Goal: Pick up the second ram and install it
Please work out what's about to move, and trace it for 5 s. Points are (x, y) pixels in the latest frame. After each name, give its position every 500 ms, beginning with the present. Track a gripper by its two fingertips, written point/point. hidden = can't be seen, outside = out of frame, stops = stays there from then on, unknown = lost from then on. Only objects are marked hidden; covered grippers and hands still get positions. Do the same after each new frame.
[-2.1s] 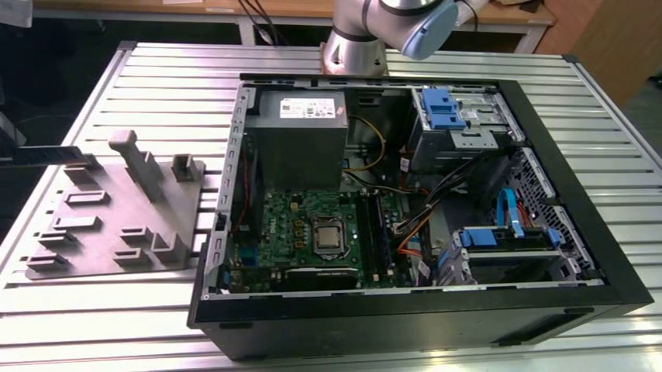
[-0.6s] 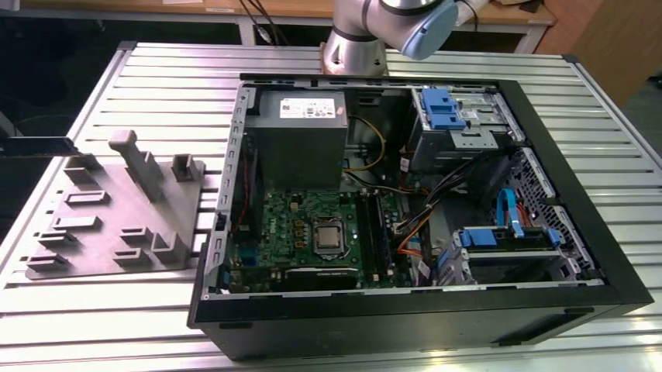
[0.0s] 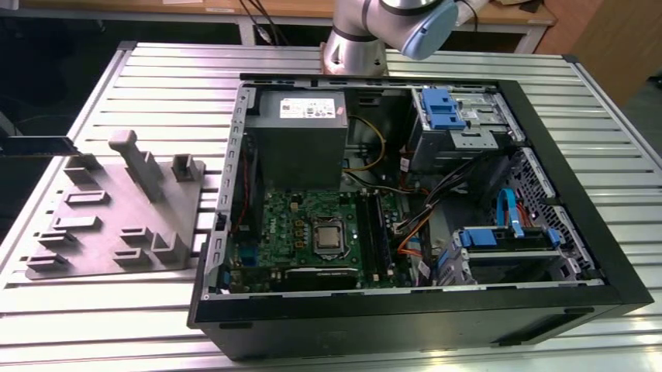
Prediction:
dark blue RAM stick: (4, 147) (5, 147) (7, 146) (9, 146) (6, 142) (3, 139) (7, 138) (18, 138) (34, 138) (54, 138) (73, 138)
gripper: outside outside (6, 142)/(5, 143) (8, 142)/(7, 143) (2, 137)/(1, 138) outside (3, 134)/(2, 135) (16, 134)/(15, 135) (34, 134)/(33, 135) (53, 134)/(52, 135) (71, 134)/(70, 135)

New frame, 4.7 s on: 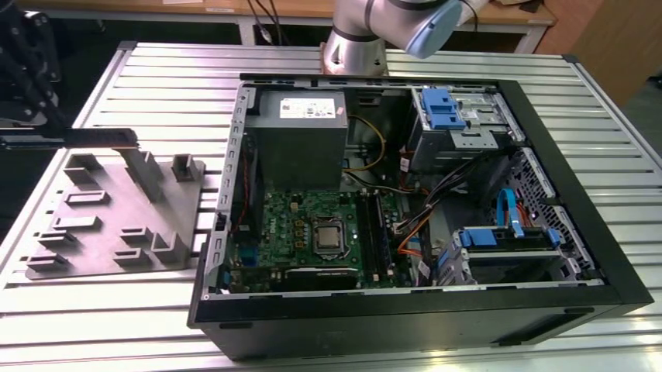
dark blue RAM stick: (62, 138) (80, 138) (102, 138) (124, 138) (147, 138) (166, 138) (183, 138) (199, 138) (215, 138) (229, 138) (244, 138)
gripper: (60, 134)/(60, 135) (78, 134)/(78, 135) (100, 134)/(99, 135) (122, 134)/(121, 135) (144, 134)/(144, 135) (165, 134)/(164, 135) (182, 134)/(181, 135) (198, 134)/(197, 135) (212, 134)/(212, 135) (226, 134)/(226, 135) (241, 134)/(241, 135)

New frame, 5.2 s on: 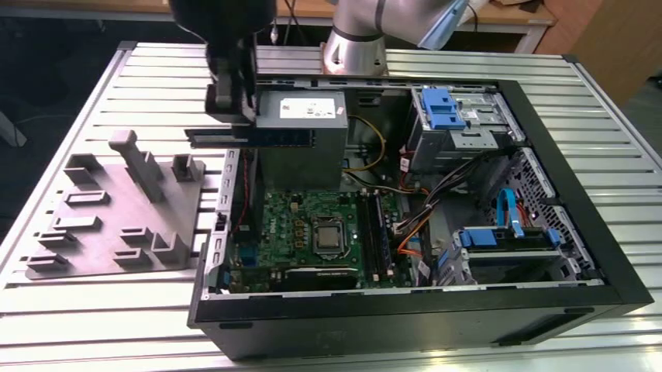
dark blue RAM stick: (250, 138) (267, 138) (285, 138) (304, 138) (316, 138) (322, 138) (328, 139) (333, 142) (334, 147) (335, 152) (336, 157)
gripper: (248, 134)/(247, 135) (265, 134)/(265, 136) (283, 134)/(283, 136) (302, 135)/(302, 136) (315, 135)/(315, 136) (317, 135)/(317, 136) (324, 135)/(324, 136) (330, 139)/(330, 140) (331, 144)/(331, 145) (331, 149)/(331, 150) (331, 155)/(331, 156)

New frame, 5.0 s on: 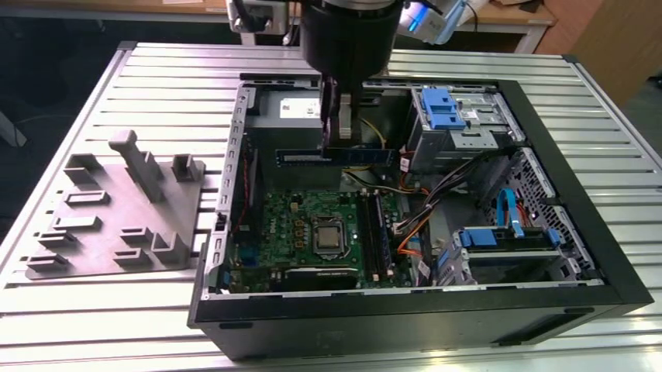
dark blue RAM stick: (336, 157) (335, 162) (334, 168) (333, 174) (333, 177) (332, 181) (332, 186) (332, 190) stops
gripper: (331, 155)/(331, 156) (330, 160)/(330, 161) (330, 165)/(330, 166) (329, 169)/(329, 171) (329, 174)/(329, 175) (329, 178)/(329, 179) (329, 182)/(329, 184) (329, 186)/(329, 187) stops

